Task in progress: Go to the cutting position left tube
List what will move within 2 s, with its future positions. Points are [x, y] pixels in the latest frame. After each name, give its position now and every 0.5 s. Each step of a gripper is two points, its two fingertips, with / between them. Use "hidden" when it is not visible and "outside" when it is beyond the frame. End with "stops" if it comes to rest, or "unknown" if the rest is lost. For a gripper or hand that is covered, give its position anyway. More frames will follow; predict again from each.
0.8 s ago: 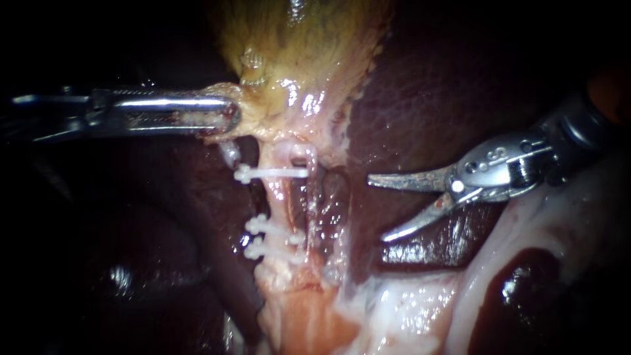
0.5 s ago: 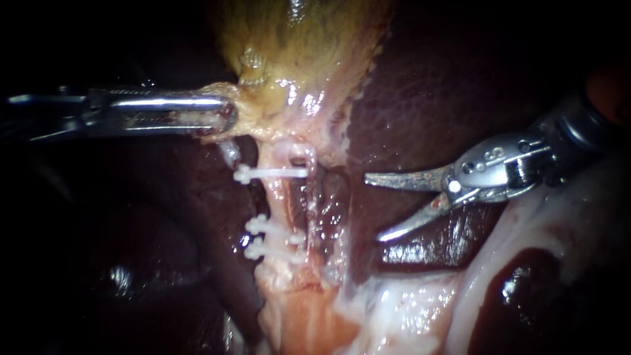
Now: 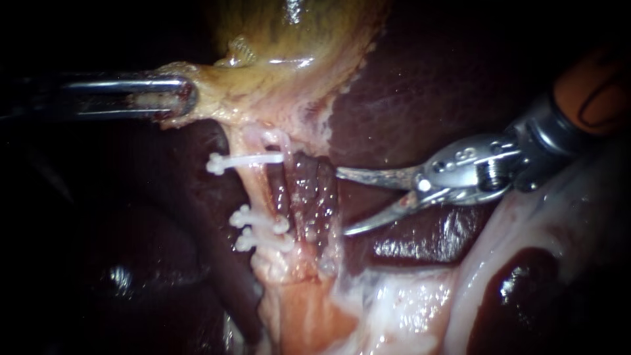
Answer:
right gripper: [335, 172]/[344, 233] [297, 174]/[297, 229] [259, 176]/[252, 227] [220, 179]/[214, 227] [189, 181]/[184, 228]

